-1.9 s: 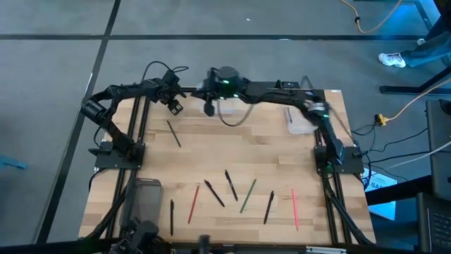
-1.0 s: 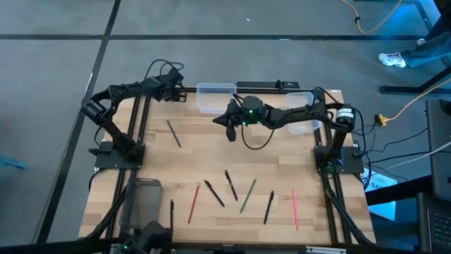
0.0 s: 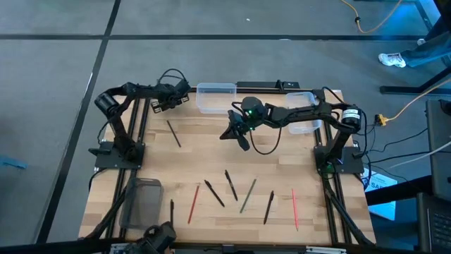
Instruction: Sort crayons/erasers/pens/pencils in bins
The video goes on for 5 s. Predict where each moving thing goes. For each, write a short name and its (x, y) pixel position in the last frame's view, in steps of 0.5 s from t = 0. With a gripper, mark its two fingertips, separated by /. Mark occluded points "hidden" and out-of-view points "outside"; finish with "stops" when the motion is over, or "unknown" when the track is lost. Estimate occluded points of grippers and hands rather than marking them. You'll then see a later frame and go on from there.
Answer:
dark translucent bin: (141, 203) (141, 203) (141, 202) (142, 200) (142, 199) (142, 199) (142, 198) (143, 197) (143, 195) (143, 192) (143, 191)
robot's left gripper: (167, 104)/(173, 102) (168, 101)/(175, 98) (160, 99)/(167, 97) (158, 96)/(165, 94) (166, 97)/(174, 99) (156, 94)/(163, 98) (157, 96)/(164, 100) (158, 96)/(164, 99) (161, 101)/(168, 101) (157, 95)/(164, 94) (158, 99)/(164, 97)

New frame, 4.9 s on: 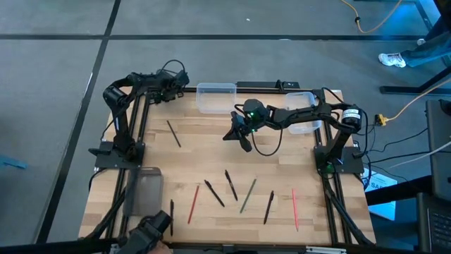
robot's left gripper: (158, 100)/(164, 98) (156, 96)/(162, 94) (153, 98)/(159, 97) (150, 102)/(156, 101) (159, 101)/(166, 101) (171, 93)/(178, 95) (174, 88)/(181, 87) (174, 92)/(180, 91) stops

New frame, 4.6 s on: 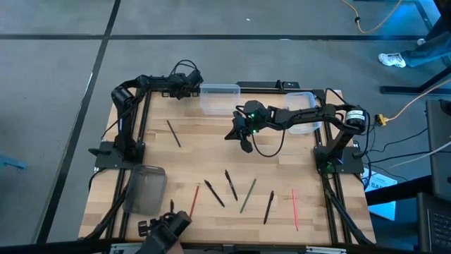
clear plastic bin: (220, 99) (225, 100) (229, 101) stops
gray crayon: hidden hidden (174, 114) (174, 118) (172, 123) (174, 121) hidden hidden hidden hidden (236, 112)
robot's left gripper: (175, 92)/(181, 92) (176, 97)/(183, 97) (179, 95)/(185, 98) (175, 116)/(178, 121) (175, 122)/(177, 126) (177, 120)/(177, 120) (190, 103)/(190, 103) (224, 103)/(225, 103) (235, 110)/(235, 110) (237, 111)/(237, 111) (237, 111)/(238, 112)
robot's right gripper: (225, 139)/(225, 139) (226, 139)/(226, 138) (227, 137)/(227, 137) (227, 138)/(227, 137) (227, 139)/(227, 139) (226, 142)/(226, 142) (238, 117)/(238, 116) (234, 123)/(235, 118) (232, 122)/(233, 115) (233, 116)/(233, 114) (234, 114)/(234, 112)

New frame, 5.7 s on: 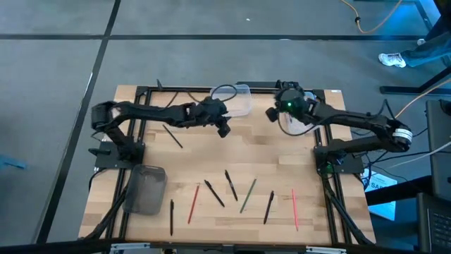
robot's left gripper: (228, 112)/(231, 117) (222, 112)/(224, 115) (222, 105)/(225, 109) (204, 126)/(207, 131) (225, 147)/(225, 152) (225, 136)/(225, 141) (229, 136)/(229, 142) (227, 130)/(227, 136) (231, 147)/(229, 152) (227, 158)/(224, 164) (221, 158)/(219, 163)
robot's right gripper: (275, 98)/(276, 97) (296, 102)/(298, 102) (290, 100)/(297, 97) (253, 111)/(257, 104) (250, 126)/(252, 117) (256, 120)/(258, 112) (273, 137)/(275, 133) (277, 146)/(280, 143) (277, 164)/(281, 162) (279, 184)/(284, 182) (293, 202)/(298, 201)

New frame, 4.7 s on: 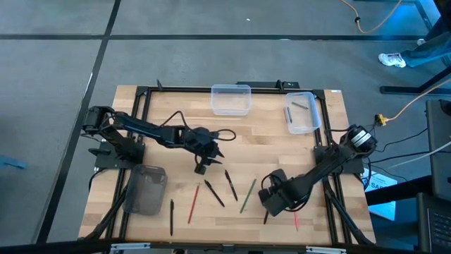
pink pencil: (295, 210) (295, 210) (291, 205) (276, 182) (261, 159) (247, 148) (247, 148) (247, 146) (250, 143) (254, 140) (254, 137)
robot's left gripper: (224, 157)/(222, 163) (220, 158)/(218, 163) (219, 155)/(218, 161) (209, 132)/(209, 137) (217, 130)/(217, 136) (211, 126)/(211, 132) (202, 114)/(204, 119) (202, 112)/(203, 117) stops
robot's right gripper: (275, 192)/(279, 190) (295, 205)/(300, 204) (293, 203)/(297, 202) (292, 198)/(293, 197) (272, 159)/(272, 158) (246, 131)/(248, 130) (243, 151)/(246, 148) (247, 151)/(250, 148) (248, 141)/(250, 137) (252, 140)/(253, 136) (253, 140)/(253, 139)

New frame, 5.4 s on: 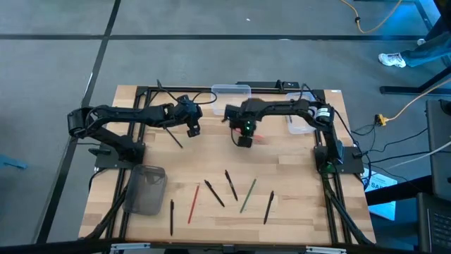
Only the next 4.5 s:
pink pencil: (247, 133) hidden hidden hidden (233, 104) (233, 104) (233, 104) (233, 104) (233, 104) hidden
green pencil: (248, 195) (248, 195) (248, 195) (248, 195) (248, 195) (248, 195) (247, 195) (246, 192) (241, 164) (234, 113)
robot's right gripper: (248, 135)/(248, 134) (223, 98)/(223, 97) (231, 95)/(231, 94) (235, 122)/(235, 119) (247, 165)/(246, 161) (254, 186)/(251, 183) (255, 192)/(252, 189) (252, 188)/(252, 187) (252, 179)/(251, 178) (234, 123)/(234, 123)

